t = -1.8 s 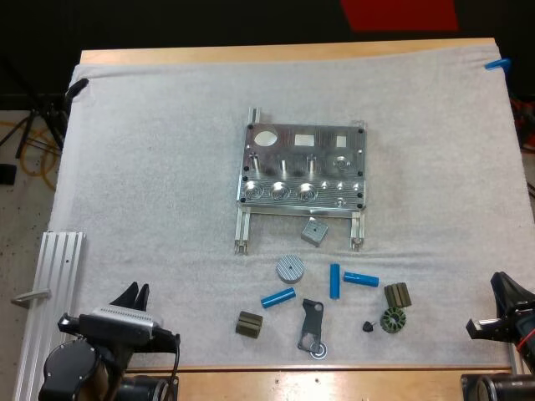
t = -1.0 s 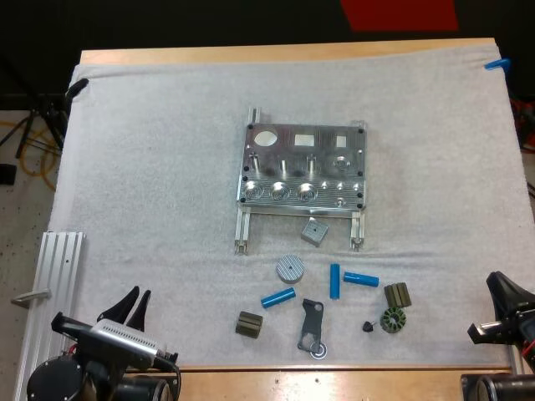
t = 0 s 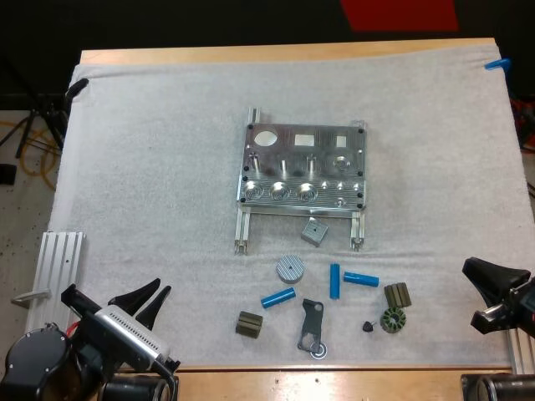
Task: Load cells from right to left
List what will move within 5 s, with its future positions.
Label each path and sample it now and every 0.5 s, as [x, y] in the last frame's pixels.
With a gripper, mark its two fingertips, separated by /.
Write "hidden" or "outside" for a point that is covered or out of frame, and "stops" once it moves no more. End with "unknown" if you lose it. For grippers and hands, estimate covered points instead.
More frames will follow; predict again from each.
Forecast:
robot's left gripper: [156, 286]/[165, 291] [180, 307]/[187, 313] [211, 303]/[215, 311] [225, 282]/[239, 311] [249, 278]/[264, 312] [267, 269]/[282, 299] [277, 276]/[291, 306] [280, 285]/[294, 314] [277, 289]/[293, 316] [276, 289]/[293, 316] [281, 298]/[286, 307]
robot's right gripper: [469, 264]/[470, 264] [458, 267]/[458, 267] [432, 286]/[432, 286] [427, 288]/[427, 288] stops

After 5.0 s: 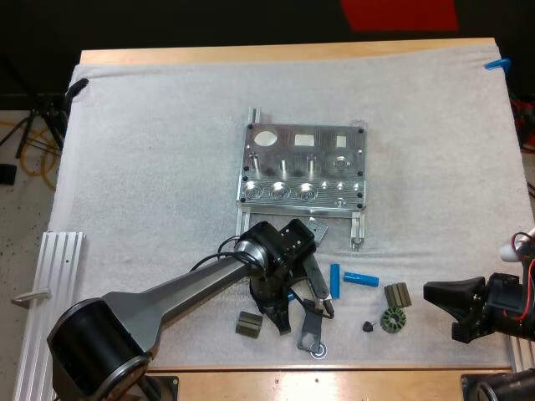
blue cylindrical battery cell: [280, 300] [284, 295] [291, 293] [310, 299] [312, 302] [315, 304] [321, 298] [325, 294] stops
robot's left gripper: [281, 298]/[286, 307] [281, 295]/[287, 305] [295, 289]/[301, 300] [312, 300]/[315, 313] [314, 303]/[316, 316] [316, 299]/[317, 313] [323, 295]/[324, 308] [327, 291]/[329, 305] [331, 287]/[332, 301] stops
robot's right gripper: [427, 288]/[427, 288] [427, 288]/[427, 288] [427, 288]/[427, 288] [413, 299]/[427, 283] [372, 305]/[385, 290] [339, 298]/[352, 285] [331, 290]/[345, 277] [327, 288]/[341, 278] [326, 290]/[340, 279] [330, 288]/[336, 283] [330, 289]/[336, 284]

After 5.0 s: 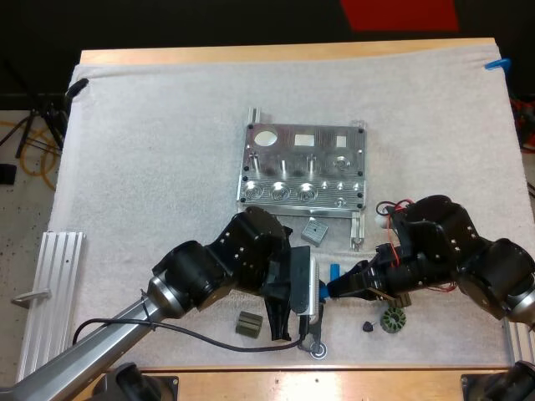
blue cylindrical battery cell: [327, 291] [327, 291] [333, 283] [358, 260] [376, 234] hidden hidden hidden hidden hidden hidden
robot's left gripper: [331, 286]/[333, 300] [328, 266]/[335, 304] [272, 247]/[290, 284] [233, 244]/[262, 275] [210, 246]/[245, 267] [194, 236]/[232, 252] [193, 235]/[231, 251] [192, 237]/[231, 253] [193, 241]/[231, 257] stops
robot's right gripper: [330, 289]/[336, 284] [331, 290]/[336, 284] [334, 286]/[339, 279] [360, 260]/[367, 250] [378, 240]/[385, 228] [373, 216]/[380, 204] [365, 204]/[370, 192] [364, 179]/[370, 168] [357, 180]/[362, 170] stops

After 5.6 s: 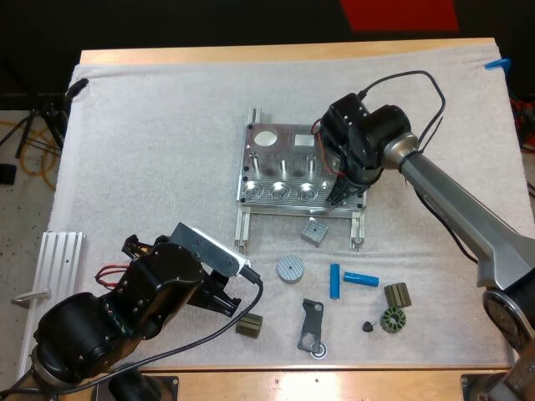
robot's right gripper: [355, 183]/[360, 172] [353, 182]/[358, 172] [352, 182]/[357, 171] [352, 182]/[358, 171] [355, 179]/[360, 168] [355, 181]/[360, 171] [353, 181]/[358, 171] [351, 185]/[361, 167] [346, 180]/[361, 156] [356, 174]/[373, 149] [371, 190]/[393, 167]

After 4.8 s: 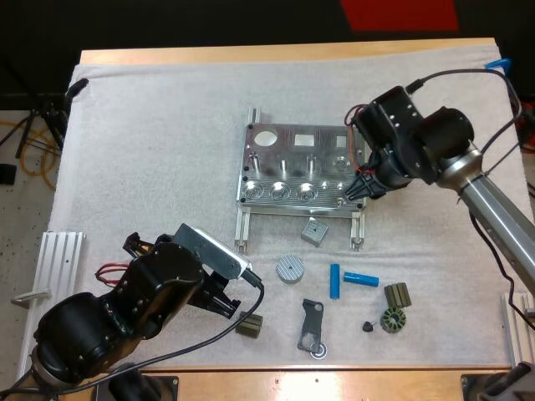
robot's left gripper: [194, 240]/[231, 257] [198, 242]/[235, 260] [207, 239]/[244, 257] [221, 232]/[257, 251] [259, 242]/[291, 263] [316, 271]/[349, 289] [326, 283]/[358, 296] [340, 284]/[373, 294] [336, 289]/[367, 299] [339, 280]/[370, 290] [343, 285]/[364, 291]
robot's right gripper: [369, 182]/[389, 158] [376, 196]/[399, 172] [402, 221]/[427, 196] [436, 270]/[463, 244] [453, 289]/[480, 263] [456, 287]/[484, 262] stops

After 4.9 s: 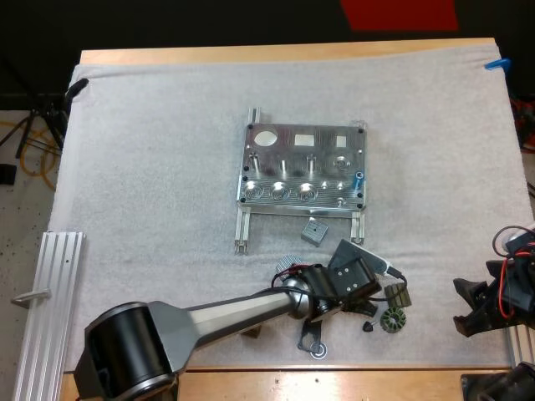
blue cylindrical battery cell: hidden hidden hidden [314, 277] [305, 285] [308, 289] [316, 285] [323, 285] [326, 290] [329, 287] [330, 283]
robot's left gripper: [343, 282]/[364, 289] [346, 287]/[358, 291] [331, 275]/[342, 282] [328, 271]/[337, 282] [302, 284]/[311, 297] [305, 287]/[312, 301] [312, 284]/[319, 299] [322, 279]/[329, 293] [330, 284]/[337, 298] [337, 284]/[343, 298] [335, 277]/[342, 291]
robot's right gripper: [457, 287]/[485, 261] [457, 287]/[485, 261] [455, 289]/[482, 262] [438, 297]/[464, 272] [405, 300]/[423, 273] [375, 290]/[390, 266] [357, 291]/[370, 269] [344, 293]/[357, 272] [336, 289]/[349, 270] stops

